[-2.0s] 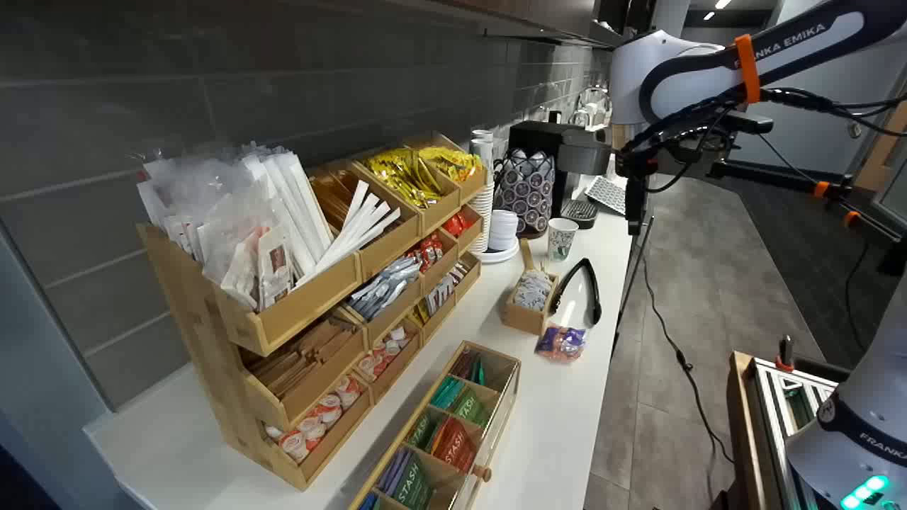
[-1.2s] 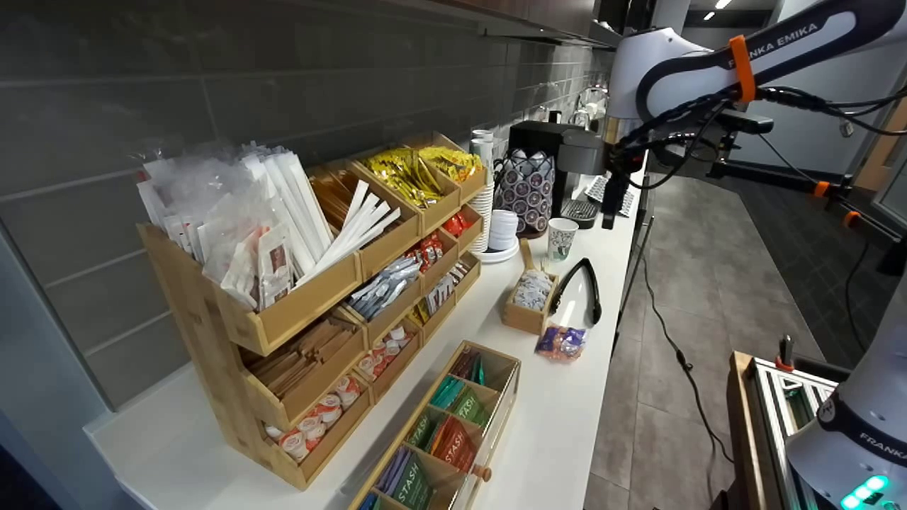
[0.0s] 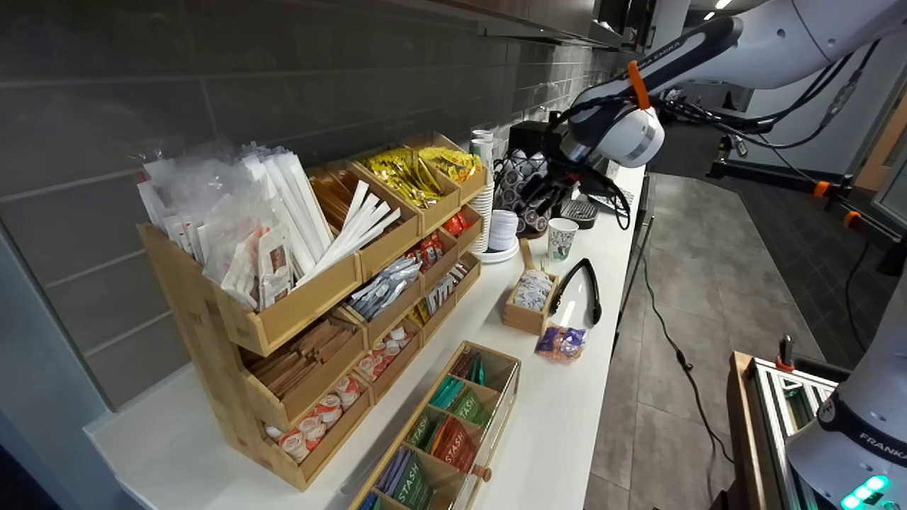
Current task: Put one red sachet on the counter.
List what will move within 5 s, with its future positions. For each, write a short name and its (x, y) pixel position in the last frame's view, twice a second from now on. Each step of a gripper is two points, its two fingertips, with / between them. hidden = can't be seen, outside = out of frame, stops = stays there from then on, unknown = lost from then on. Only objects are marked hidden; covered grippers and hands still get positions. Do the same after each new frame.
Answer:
gripper: (537, 214)/(518, 214) (517, 223)/(496, 221) (497, 230)/(475, 227) (488, 231)/(466, 227) (489, 232)/(465, 229) (493, 231)/(468, 230) (495, 231)/(469, 231) (495, 231)/(470, 231) (496, 231)/(471, 231) (494, 230)/(469, 230) (486, 226)/(465, 227)

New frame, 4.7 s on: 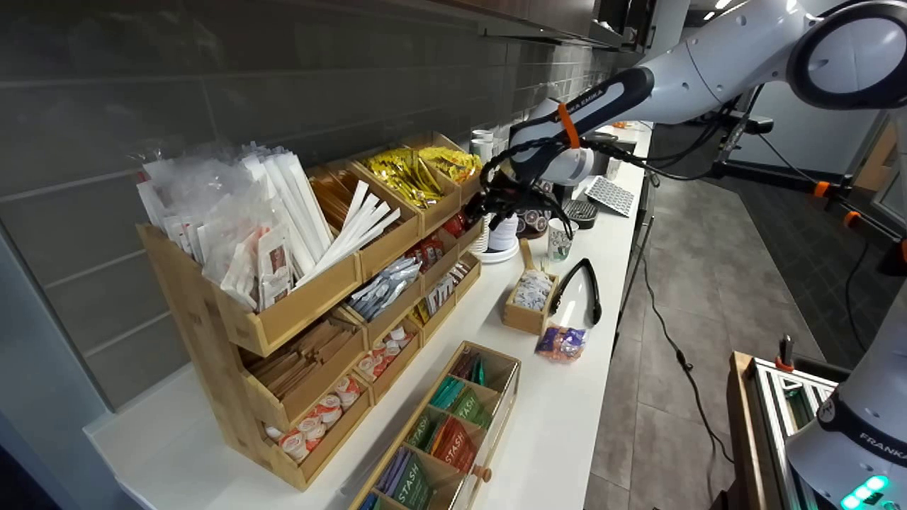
gripper: (491, 228)/(468, 229) (483, 222)/(464, 224) (483, 221)/(467, 225) (482, 221)/(467, 225) (471, 219)/(459, 224) (468, 217)/(458, 223) (466, 219)/(458, 225) (465, 221)/(458, 228) (463, 224)/(456, 231) stops

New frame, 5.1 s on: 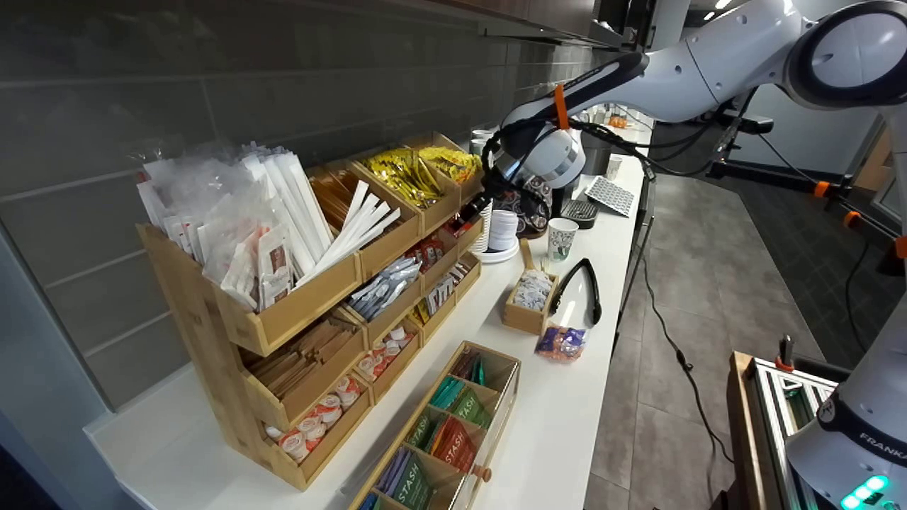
red sachet: (455, 225) (455, 225) (454, 223) (454, 220) (453, 217) (455, 219) (457, 220) (460, 220) (466, 218) (472, 216) (482, 220)
gripper: (457, 226)/(455, 229) (457, 227)/(455, 228) (455, 225)/(455, 225) (452, 216)/(452, 216) (454, 213)/(454, 213) (462, 217)/(462, 217) (465, 212)/(465, 212) (468, 212)/(468, 212) (478, 214)/(478, 214) (481, 209)/(481, 209) (485, 209)/(485, 208)

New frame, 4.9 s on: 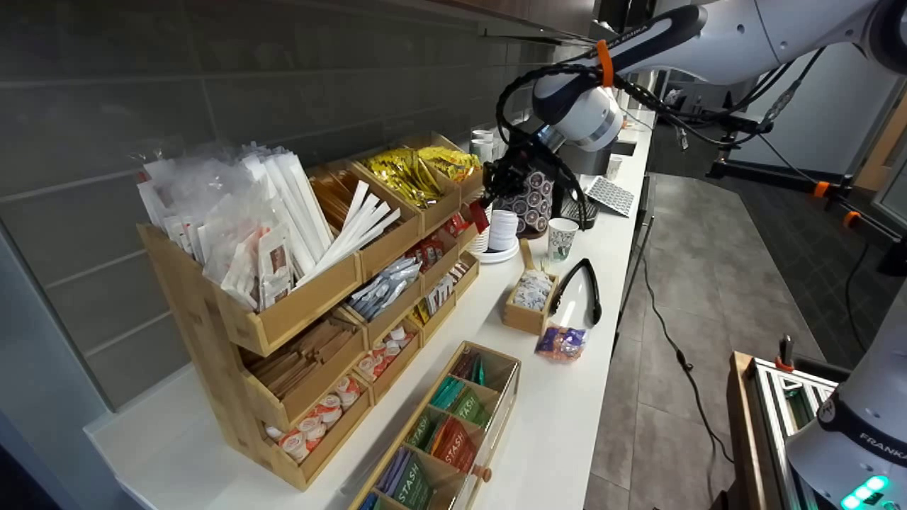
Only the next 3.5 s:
red sachet: (479, 217) (504, 243) (514, 278) (522, 310) (524, 333) (520, 354) stops
gripper: (483, 207)/(483, 207) (506, 233)/(506, 233) (516, 266)/(515, 266) (523, 299)/(523, 299) (524, 321)/(524, 322) (522, 333)/(519, 335) (521, 329)/(510, 337) (519, 310)/(507, 321)

